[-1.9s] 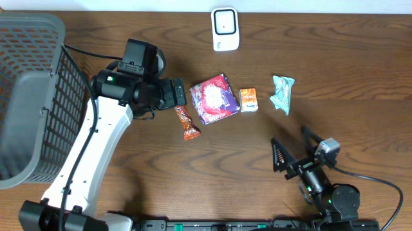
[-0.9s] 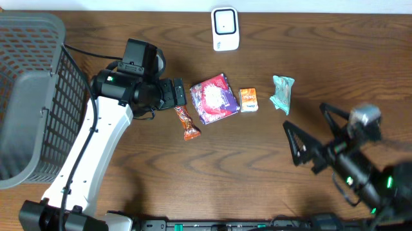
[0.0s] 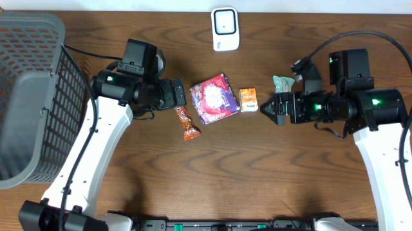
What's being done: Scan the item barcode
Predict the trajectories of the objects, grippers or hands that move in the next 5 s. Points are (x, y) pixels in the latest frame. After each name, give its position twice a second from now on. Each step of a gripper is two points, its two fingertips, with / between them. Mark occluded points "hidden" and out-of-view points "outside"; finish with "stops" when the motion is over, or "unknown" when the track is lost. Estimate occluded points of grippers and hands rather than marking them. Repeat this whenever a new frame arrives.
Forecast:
teal wrapped packet: (282, 94) (282, 94) (282, 94) (281, 94) (278, 93) (275, 92) (276, 102) (289, 108) (298, 112) (298, 112) (277, 104)
robot's right gripper: (262, 109)/(290, 106) (281, 85)/(315, 87) (272, 81)/(299, 83) (268, 98)/(289, 98) (276, 104)/(283, 103) (274, 100)/(275, 100) (275, 109)/(276, 110) (301, 115)/(310, 122) (307, 99)/(328, 108) (296, 106)/(316, 113) (278, 99)/(287, 104)

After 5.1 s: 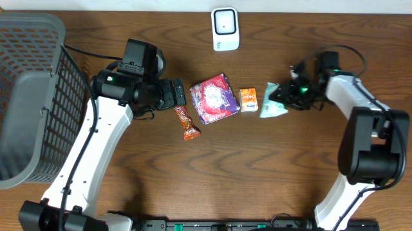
teal wrapped packet: (272, 101) (257, 101) (257, 101) (261, 105) (286, 107) (305, 107) (286, 108) (282, 108) (281, 108) (271, 55) (232, 17)
robot's right gripper: (270, 97)/(279, 102) (259, 100)/(268, 105) (267, 93)/(281, 100) (262, 99)/(262, 99) (291, 97)/(291, 97) (301, 104)/(304, 104) (259, 102)/(273, 100) (286, 92)/(310, 93) (280, 108)/(284, 108) (277, 62)/(278, 62) (235, 18)/(236, 18)

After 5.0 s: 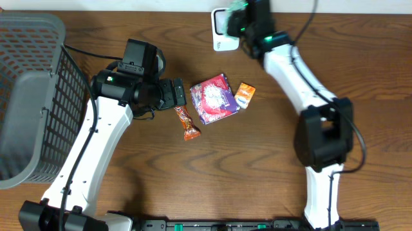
teal wrapped packet: (232, 17) (247, 21) (285, 36) (375, 80) (391, 89) stops
small orange tissue pack: (244, 96) (244, 96) (244, 96) (244, 96) (244, 96) (244, 96) (244, 96) (244, 96) (251, 98) stops
robot's right gripper: (235, 18)/(236, 18) (230, 18)/(232, 19) (301, 32)/(302, 32) (350, 69)/(381, 80) (321, 62)/(343, 78) (246, 77)/(270, 86) (237, 92)/(258, 100) (247, 94)/(260, 101) (254, 107)/(267, 111) (271, 101)/(288, 106) (253, 89)/(266, 94)

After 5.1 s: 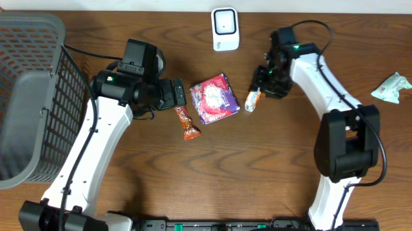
small orange tissue pack: (253, 98) (253, 98) (251, 98) (244, 95) (244, 95) (248, 96) (257, 97) (261, 97) (261, 97) (259, 100) (256, 101)
robot's right gripper: (250, 90)/(264, 95) (256, 95)/(269, 99) (264, 107)/(279, 110) (243, 88)/(257, 92) (234, 78)/(247, 81) (243, 93)/(256, 95) (255, 97)/(268, 98) (253, 97)/(262, 97) (256, 98)/(259, 98) (253, 100)/(253, 100) (256, 93)/(257, 93)

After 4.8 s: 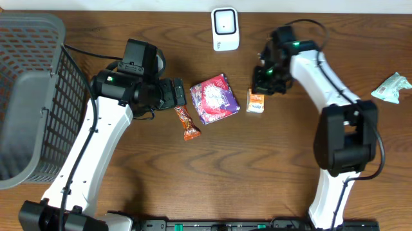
small orange tissue pack: (256, 101) (256, 101) (256, 101) (256, 102) (257, 102) (256, 96) (255, 101) (258, 106) (263, 106) stops
robot's right gripper: (254, 91)/(254, 91) (246, 97)/(256, 98) (246, 100)/(257, 101) (250, 104)/(261, 105) (257, 105)/(257, 105) (256, 99)/(256, 99) (256, 103)/(256, 103) (262, 106)/(271, 114) (278, 105)/(294, 116) (266, 101)/(287, 112) (256, 99)/(279, 110)

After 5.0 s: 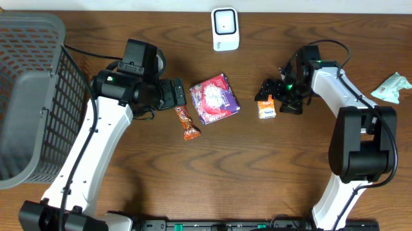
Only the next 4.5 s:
small orange tissue pack: (267, 107) (267, 107) (267, 107) (264, 107) (253, 98) (249, 100) (245, 58) (231, 16) hidden hidden
robot's right gripper: (256, 99)/(279, 110) (254, 100)/(277, 108) (264, 100)/(276, 105) (267, 106)/(267, 106) (253, 97)/(253, 97) (250, 96)/(250, 96) (259, 47)/(259, 47) (237, 25)/(237, 25) (231, 22)/(231, 22) (314, 24)/(314, 24)

